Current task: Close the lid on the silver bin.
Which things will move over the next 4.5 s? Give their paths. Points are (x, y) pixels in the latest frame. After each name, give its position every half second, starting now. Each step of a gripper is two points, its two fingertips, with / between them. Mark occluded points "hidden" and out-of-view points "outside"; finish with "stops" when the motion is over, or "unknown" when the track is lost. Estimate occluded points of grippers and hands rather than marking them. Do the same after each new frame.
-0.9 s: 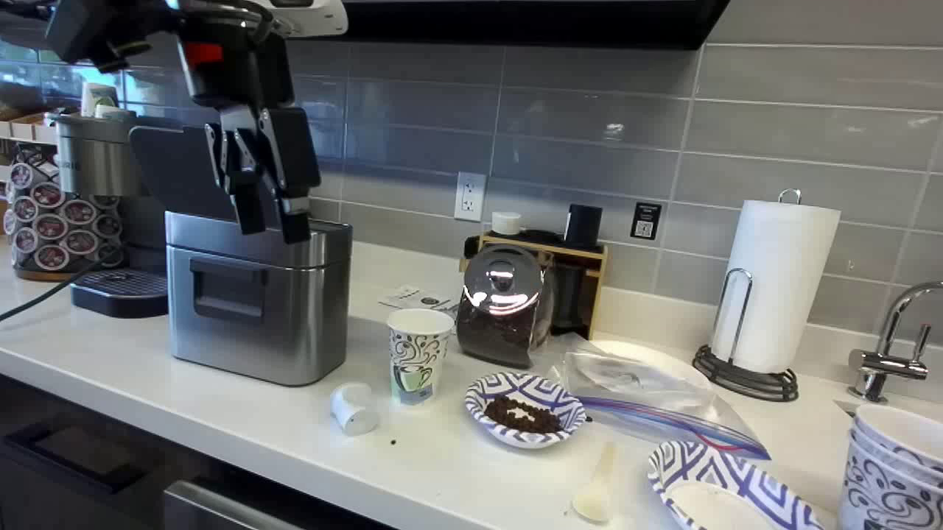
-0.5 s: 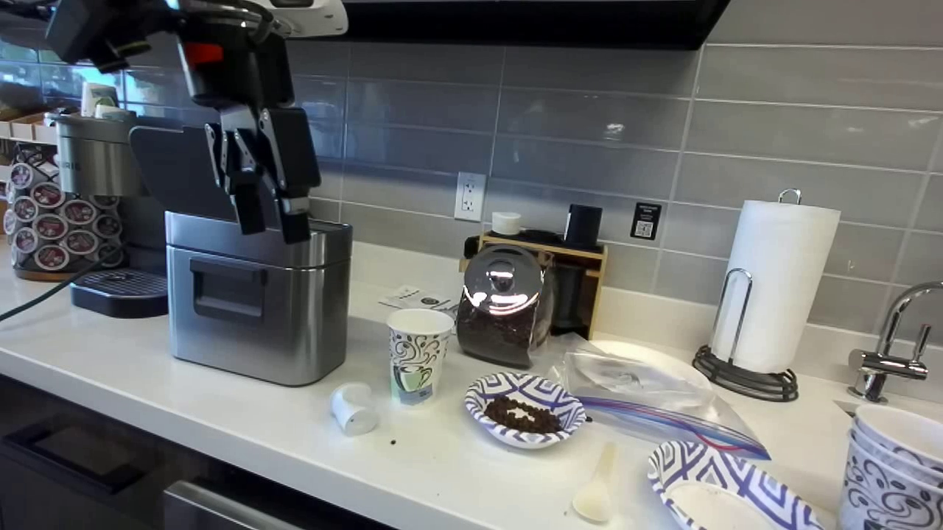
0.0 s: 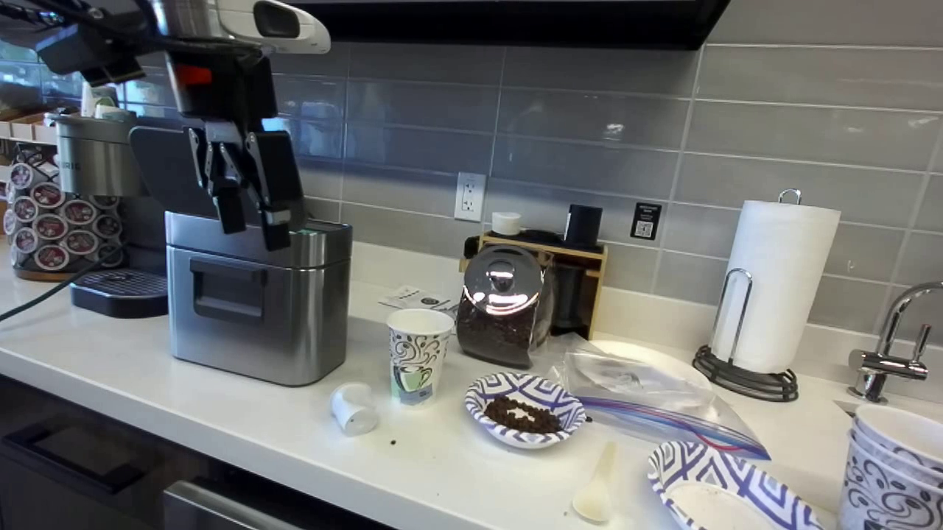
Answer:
silver bin lid: (220, 178) (220, 178) (220, 178) (220, 178) (223, 178) (235, 178) (258, 216) stops
gripper: (280, 247)/(237, 232) (202, 223)/(165, 201) (201, 215)/(140, 203) (262, 198)/(193, 196) (306, 188)/(244, 182) (325, 186)/(265, 179) (327, 188)/(266, 178) (314, 176)/(254, 163) (263, 147)/(208, 132) (266, 120)/(205, 123)

